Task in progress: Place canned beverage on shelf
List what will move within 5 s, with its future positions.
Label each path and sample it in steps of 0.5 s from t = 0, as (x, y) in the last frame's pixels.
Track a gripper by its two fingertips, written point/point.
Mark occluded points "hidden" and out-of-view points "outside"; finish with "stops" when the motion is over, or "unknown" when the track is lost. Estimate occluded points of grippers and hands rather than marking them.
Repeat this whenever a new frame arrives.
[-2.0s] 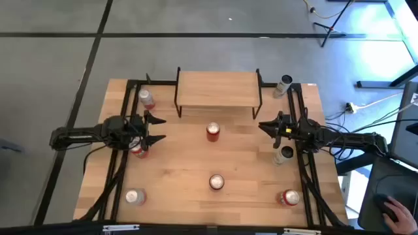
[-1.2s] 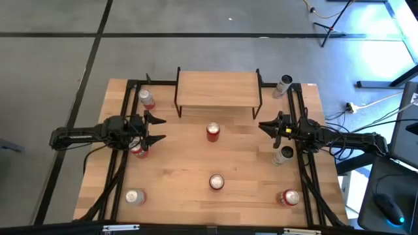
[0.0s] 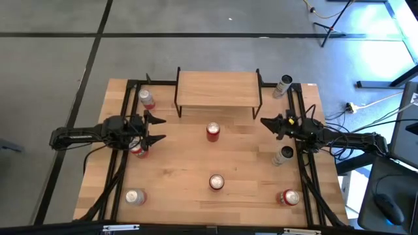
robot's left gripper: (167, 122)/(166, 136) (163, 112)/(162, 124) (166, 112)/(168, 124) (167, 113)/(168, 124) (167, 114)/(167, 124) (168, 115)/(165, 124) (172, 118)/(171, 125) stops
robot's right gripper: (260, 120)/(260, 119) (265, 110)/(265, 109) (242, 111)/(243, 110) (218, 123)/(221, 115) (210, 113)/(216, 103) (212, 117)/(217, 107) (212, 132)/(216, 121) (208, 134)/(212, 122) (206, 136)/(209, 124) (207, 135)/(209, 126) (207, 130)/(210, 121)

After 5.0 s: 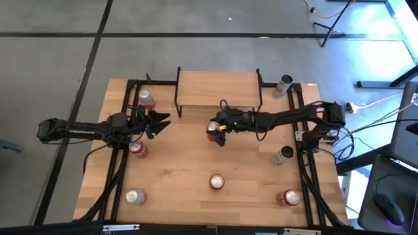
red soda can: (213, 131) (215, 127) (230, 112) (236, 102) (243, 93) (250, 83) stops
robot's left gripper: (171, 115)/(171, 122) (171, 116)/(171, 122) (171, 116)/(171, 122) (171, 115)/(171, 122) (171, 115)/(171, 122) (171, 115)/(171, 121) (171, 115)/(171, 121) (171, 116)/(171, 122) (173, 113)/(172, 124) (185, 131)/(184, 145) (190, 161)/(189, 176)
robot's right gripper: (207, 130)/(210, 121) (211, 123)/(214, 114) (227, 107)/(231, 99) (240, 83)/(246, 76) (250, 77)/(256, 70) (246, 75)/(252, 69) (243, 80)/(250, 71) (246, 78)/(253, 68) (232, 100)/(237, 89) (224, 139)/(226, 125) (226, 179)/(225, 163)

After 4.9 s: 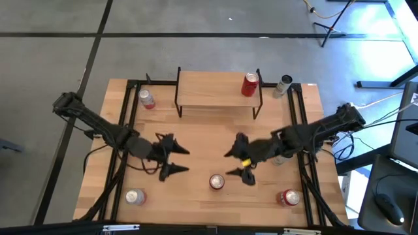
red soda can: (216, 182) (216, 182) (216, 182) (216, 182) (214, 182) (214, 182) (213, 181) (213, 179) (223, 148) (243, 112) (251, 94)
robot's left gripper: (190, 156)/(189, 171) (193, 176)/(193, 191) (201, 178)/(202, 193) (202, 175)/(204, 189) (202, 175)/(204, 189) (202, 178)/(204, 191) (202, 178)/(203, 192) (201, 186)/(200, 199) (205, 154)/(201, 169) (205, 141)/(201, 157) (205, 131)/(204, 147)
robot's right gripper: (226, 174)/(225, 158) (226, 190)/(225, 175) (221, 191)/(221, 175) (213, 189)/(215, 174) (211, 189)/(213, 174) (210, 188)/(211, 173) (208, 189)/(210, 172) (207, 186)/(209, 173) (216, 153)/(220, 140) (240, 106)/(248, 96) (245, 90)/(253, 82)

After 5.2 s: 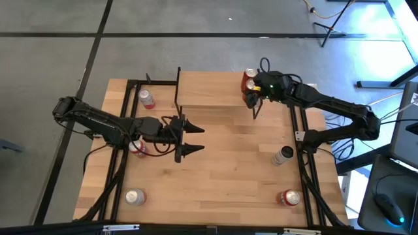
silver can with black top: (283, 155) (283, 155) (283, 155) (283, 155) (283, 155) (283, 155) (280, 156) (267, 157) (254, 158) (242, 158) (236, 154)
robot's left gripper: (205, 132)/(204, 147) (205, 132)/(204, 147) (205, 132)/(204, 147) (205, 134)/(204, 149) (205, 134)/(204, 149) (205, 133)/(204, 148) (205, 131)/(204, 146) (205, 129)/(205, 143) (200, 149)/(196, 162) (198, 131)/(199, 144) (198, 133)/(199, 145)
robot's right gripper: (243, 90)/(252, 82) (243, 91)/(252, 83) (243, 89)/(254, 80) (257, 102)/(267, 92) (276, 141)/(285, 131) (279, 151)/(292, 144) (279, 157)/(292, 149) (281, 156)/(288, 150) (262, 158)/(264, 148) (244, 161)/(242, 151) (240, 156)/(238, 146)

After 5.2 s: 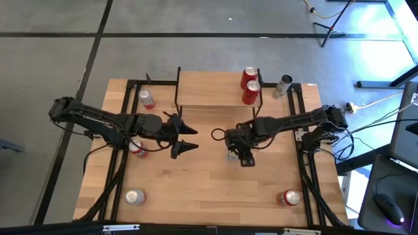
silver can with black top: (234, 153) (234, 153) (234, 153) (234, 153) (234, 153) (234, 152) (234, 152) (232, 143) (232, 114) (237, 75) (234, 76)
robot's left gripper: (198, 133)/(199, 146) (198, 133)/(199, 146) (204, 137)/(206, 149) (222, 150)/(228, 162) (221, 145)/(229, 155) (220, 147)/(228, 157) (221, 147)/(228, 157) (208, 142)/(215, 153) (196, 132)/(200, 145) stops
robot's right gripper: (239, 156)/(238, 145) (240, 156)/(239, 142) (250, 151)/(250, 137) (246, 154)/(245, 140) (239, 152)/(239, 138) (242, 160)/(240, 147) (232, 156)/(231, 143) (229, 151)/(229, 141) (230, 106)/(232, 96) (230, 71)/(235, 64) (228, 72)/(233, 65)

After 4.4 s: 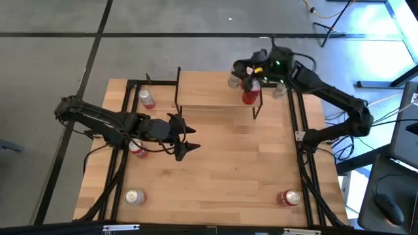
silver can with black top: (237, 75) (235, 76) (233, 77) (232, 78) (231, 80) stops
robot's left gripper: (196, 132)/(200, 146) (196, 132)/(200, 145) (196, 132)/(200, 145) (196, 134)/(200, 148) (196, 134)/(200, 148) (197, 135)/(199, 149) (190, 127)/(193, 141) (190, 125)/(194, 138) (190, 128)/(193, 141) stops
robot's right gripper: (232, 71)/(237, 63) (228, 72)/(233, 65) (226, 74)/(232, 66) (227, 74)/(232, 66) (228, 74)/(235, 66) (233, 64)/(244, 54) (267, 66)/(281, 59) (258, 66)/(269, 61) (235, 67)/(243, 58) (223, 74)/(230, 63) (226, 79)/(233, 68)

